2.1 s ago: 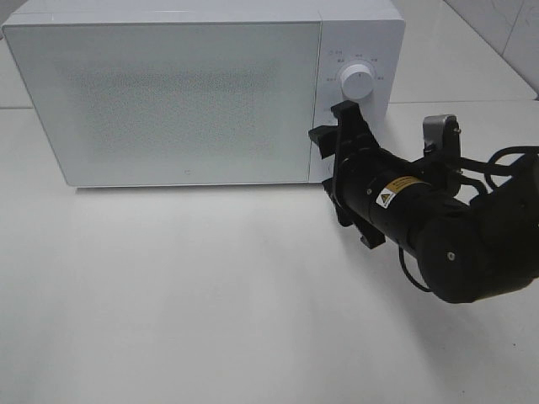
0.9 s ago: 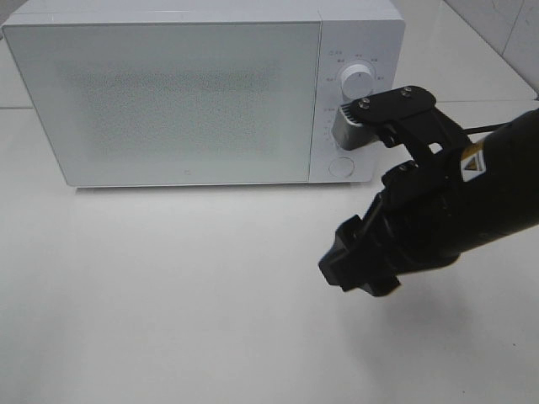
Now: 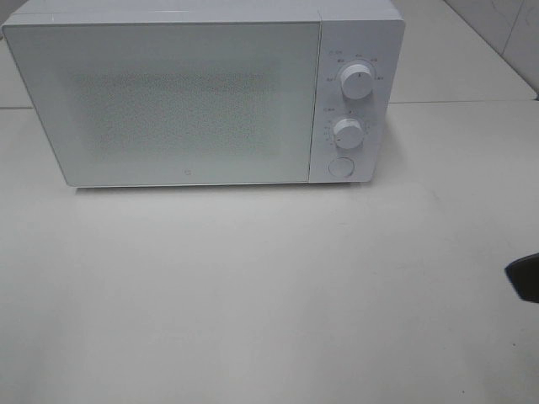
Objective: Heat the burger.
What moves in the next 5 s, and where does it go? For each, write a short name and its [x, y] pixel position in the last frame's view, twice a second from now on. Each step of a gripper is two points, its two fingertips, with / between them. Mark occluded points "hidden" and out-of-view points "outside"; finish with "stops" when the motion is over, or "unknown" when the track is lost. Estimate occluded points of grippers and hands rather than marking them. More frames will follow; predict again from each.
black robot gripper: outside outside outside outside outside outside outside outside outside [401, 144]/[407, 141] [371, 160]/[376, 157]

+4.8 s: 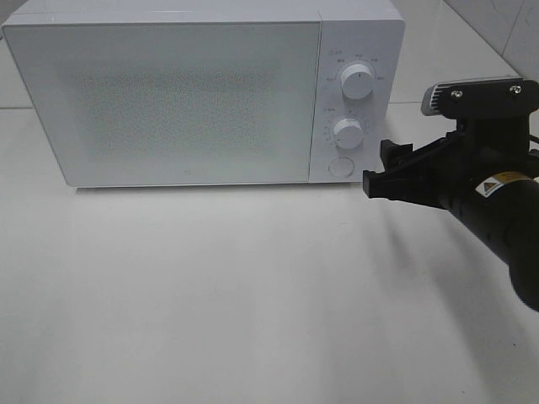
black robot gripper: [382, 149]/[388, 146] [353, 175]/[359, 173] [351, 183]/[356, 184] [364, 182]/[366, 187] [357, 194]/[358, 200] [349, 181]/[350, 187] [343, 171]/[344, 176] [340, 166]/[341, 171] [340, 163]/[341, 168] stops

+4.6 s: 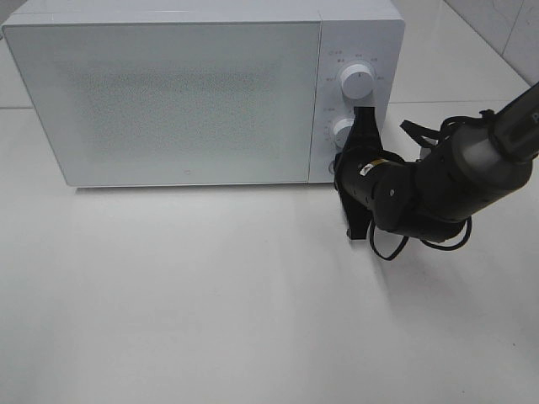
white microwave door: [172, 103] [171, 112] [170, 122] [136, 150] [93, 184] [59, 210] stops
black robot gripper: [340, 161]/[341, 166] [339, 162]/[340, 167] [338, 162]/[339, 167] [333, 159]/[334, 165] [327, 155]/[328, 161] [321, 157]/[323, 162] [314, 180]/[318, 181] [307, 204]/[314, 200] [364, 215]/[372, 210] [398, 200]/[401, 209] [369, 182]/[374, 205]

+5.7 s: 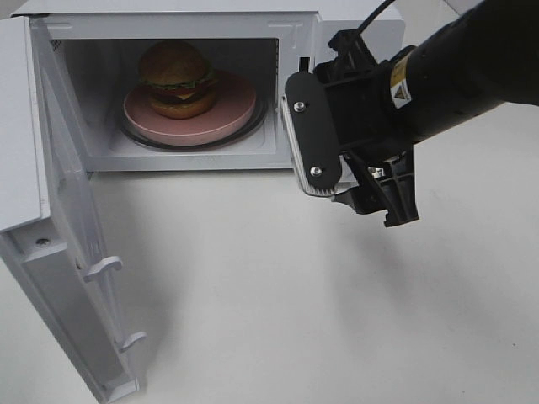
pink plate: [190, 109] [190, 109] [190, 109] [190, 109] [190, 109] [190, 109] [190, 109] [195, 111] [198, 114] [198, 115] [199, 121]
black robot gripper: [330, 156]/[335, 199] [277, 133]/[286, 184] [240, 121]/[249, 172] [215, 118]/[223, 167] [203, 116]/[209, 164] [202, 118]/[207, 159] [202, 120]/[207, 152] [202, 130]/[205, 149] [202, 136]/[205, 150] [205, 138]/[209, 152] [217, 146]/[221, 161]

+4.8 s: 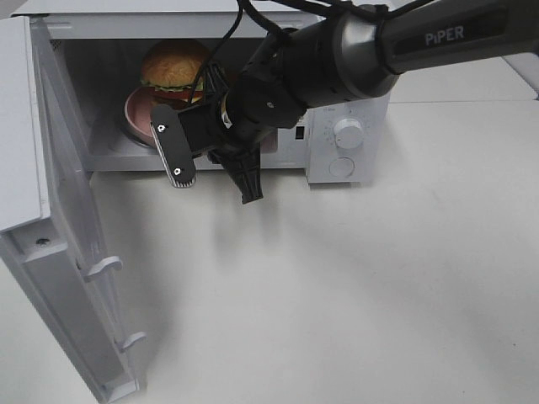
pink plate: [198, 114] [201, 131] [220, 147] [250, 146] [297, 155] [347, 168] [427, 163] [503, 157] [537, 160] hidden hidden
burger: [180, 81] [183, 97] [202, 110] [231, 103] [278, 108] [328, 118] [418, 113] [502, 113] [537, 126] hidden hidden
black robot gripper: [211, 138]/[215, 153] [227, 157]/[232, 173] [258, 172]/[262, 188] [299, 171]/[304, 188] [357, 181]/[361, 199] [417, 196]/[422, 214] [492, 192]/[494, 211] [537, 187]/[537, 206] outside outside outside

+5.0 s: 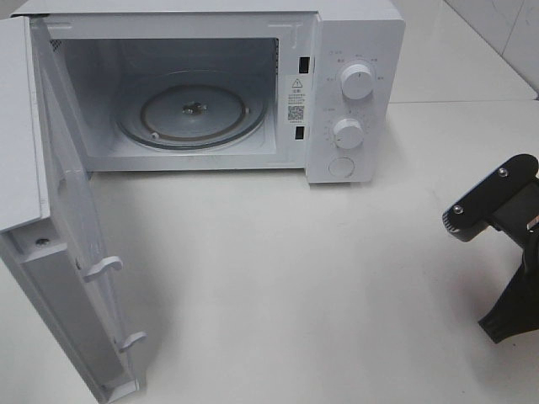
black robot gripper: outside [537, 288]/[537, 306] [529, 303]/[528, 327] [517, 293]/[520, 324] [508, 284]/[513, 322] outside outside outside outside outside outside

